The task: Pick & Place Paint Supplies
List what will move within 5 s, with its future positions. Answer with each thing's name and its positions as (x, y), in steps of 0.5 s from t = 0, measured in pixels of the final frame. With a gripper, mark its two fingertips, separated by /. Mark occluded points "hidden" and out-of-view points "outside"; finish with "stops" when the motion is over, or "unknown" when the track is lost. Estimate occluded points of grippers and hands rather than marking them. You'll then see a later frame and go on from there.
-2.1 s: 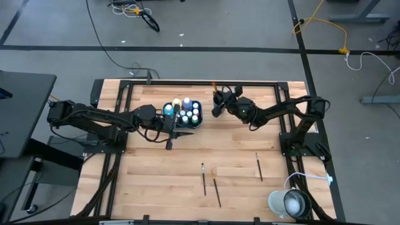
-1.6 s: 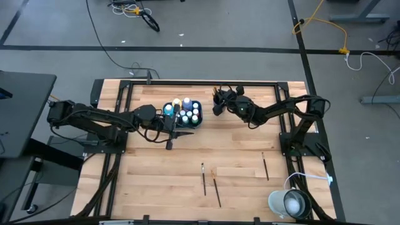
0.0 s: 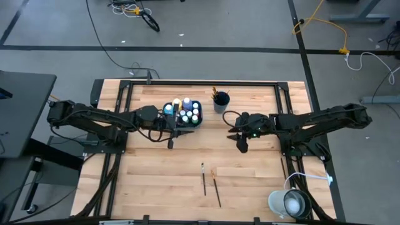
black paintbrush with silver ferrule: (204, 179) (204, 179) (204, 179) (204, 179) (204, 179) (204, 179) (205, 180) (208, 180) (212, 175) (214, 165) (219, 160)
long paintbrush with orange tip: (216, 189) (216, 189) (216, 189) (216, 189) (216, 189) (216, 189) (216, 189) (222, 184) (229, 179) stops
robot's left gripper: (195, 127)/(194, 131) (193, 133)/(192, 137) (200, 155)/(196, 161) (206, 163)/(201, 171) (204, 162)/(199, 170) (204, 162)/(199, 170) (204, 163)/(200, 170) (200, 166)/(199, 168) (200, 168)/(199, 168) (206, 155)/(206, 155) (211, 150)/(211, 150)
robot's right gripper: (227, 137)/(228, 131) (229, 146)/(229, 141) (227, 145)/(228, 140) (227, 145)/(227, 140) (227, 145)/(227, 140) (226, 145)/(227, 140) (226, 145)/(226, 140) (226, 145)/(227, 140) (227, 145)/(227, 140) (220, 146)/(220, 141) (213, 154)/(213, 148)

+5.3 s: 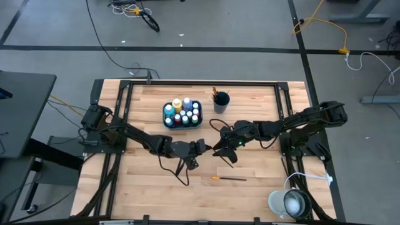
black paintbrush with silver ferrule: (222, 157) (222, 156) (221, 155) (219, 143) (219, 113) (219, 98) stops
robot's left gripper: (211, 148)/(211, 148) (211, 146)/(211, 147) (213, 144)/(211, 146) (204, 138)/(203, 141) (193, 130)/(193, 133) (181, 128)/(180, 130) (178, 123)/(178, 126) stops
robot's right gripper: (213, 156)/(212, 150) (213, 154)/(213, 153) (213, 154)/(213, 153) (212, 146)/(212, 145) (218, 99)/(219, 99) (216, 89)/(216, 89) (215, 90)/(216, 89) (216, 91)/(218, 90) (212, 96)/(215, 92) (216, 113)/(218, 108) (239, 141)/(240, 137)

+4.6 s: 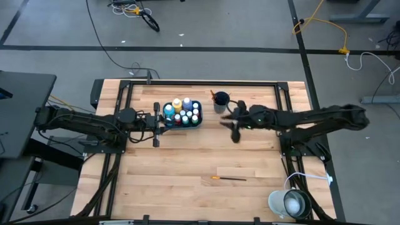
robot's right gripper: (219, 121)/(220, 116) (245, 146)/(247, 143) (261, 161)/(264, 157) (275, 169)/(277, 165) (283, 168)/(284, 166) (290, 169)/(290, 169) (285, 166)/(285, 166) (281, 166)/(281, 166) (282, 159)/(282, 159) (284, 161)/(284, 161) (274, 164)/(274, 164)

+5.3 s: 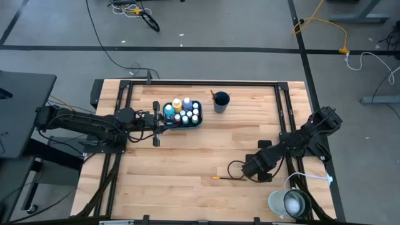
thin dark paintbrush: hidden hidden (242, 158) (239, 158) (238, 158) (239, 158) (238, 158) (241, 158) (236, 151) (226, 139) (213, 128)
robot's right gripper: (264, 162)/(264, 162) (253, 153)/(253, 153) (230, 135)/(231, 134) (232, 144)/(232, 142) (238, 150)/(240, 144) (238, 147)/(241, 143) (234, 148)/(237, 143) (237, 146)/(237, 145) (234, 147)/(234, 147) (221, 133)/(221, 133) (214, 120)/(214, 120)

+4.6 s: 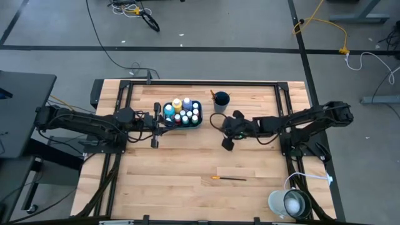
thin dark paintbrush: (225, 137) (212, 127) (216, 131) hidden hidden hidden hidden hidden hidden (227, 143) (212, 134)
robot's left gripper: (177, 124)/(177, 127) (177, 124)/(177, 127) (178, 125)/(177, 128) (178, 125)/(177, 127) (177, 124)/(177, 127) (177, 125)/(177, 127) (177, 125)/(177, 127) (177, 125)/(177, 127) (177, 124)/(177, 127) (178, 124)/(178, 127) (187, 126)/(187, 133)
robot's right gripper: (219, 130)/(219, 130) (214, 119)/(214, 119) (214, 130)/(215, 126) (234, 136)/(232, 130) (241, 136)/(236, 132) (241, 137)/(236, 133) (239, 138)/(238, 137) (238, 140)/(237, 140) (238, 146)/(237, 145) (226, 147)/(226, 146) (206, 133)/(206, 133)

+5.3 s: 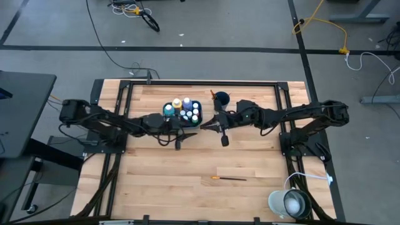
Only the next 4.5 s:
thin dark paintbrush: (204, 128) (203, 127) (204, 126) (204, 126) (204, 126) (202, 124) (212, 106) (217, 97) (219, 98) (221, 99)
robot's left gripper: (196, 125)/(196, 134) (206, 123)/(206, 130) (206, 127)/(206, 128) (206, 127)/(206, 128) (206, 126)/(206, 127) (206, 123)/(206, 127) (198, 117)/(200, 123) (187, 109)/(188, 116) stops
robot's right gripper: (200, 128)/(200, 127) (200, 126)/(200, 126) (200, 123)/(200, 120) (198, 129)/(198, 121) (196, 126)/(196, 124) (197, 125)/(197, 124) (211, 103)/(211, 103) (221, 92)/(222, 92) stops

